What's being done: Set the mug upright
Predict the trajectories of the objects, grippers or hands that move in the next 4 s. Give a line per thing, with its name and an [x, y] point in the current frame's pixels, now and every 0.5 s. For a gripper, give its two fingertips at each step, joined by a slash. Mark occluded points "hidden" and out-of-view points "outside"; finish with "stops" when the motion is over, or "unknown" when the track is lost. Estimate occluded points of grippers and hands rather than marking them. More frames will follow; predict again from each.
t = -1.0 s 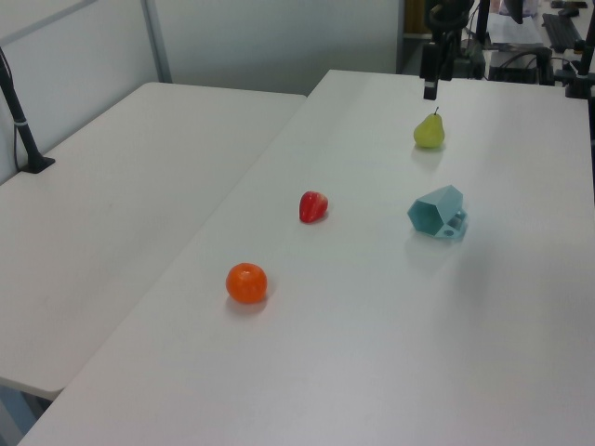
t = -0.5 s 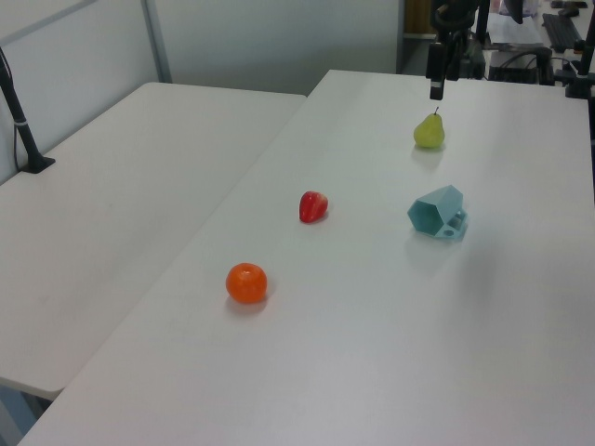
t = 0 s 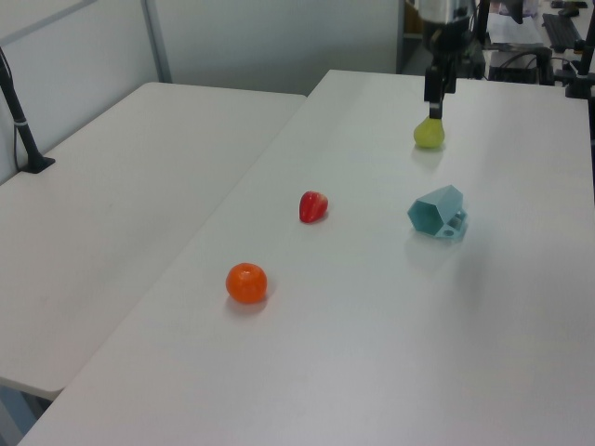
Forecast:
teal faceted mug: [438, 212] [438, 212] [438, 212] [443, 210] [450, 201] [450, 184] [425, 193] [413, 215] [406, 221]
robot gripper: [435, 117]/[450, 92] [424, 176]/[433, 147] [421, 221]/[431, 189] [433, 215]/[440, 193] [441, 198]/[444, 190] [442, 178]/[444, 171] [420, 181]/[423, 175] [405, 200]/[408, 193] [396, 204]/[399, 197]

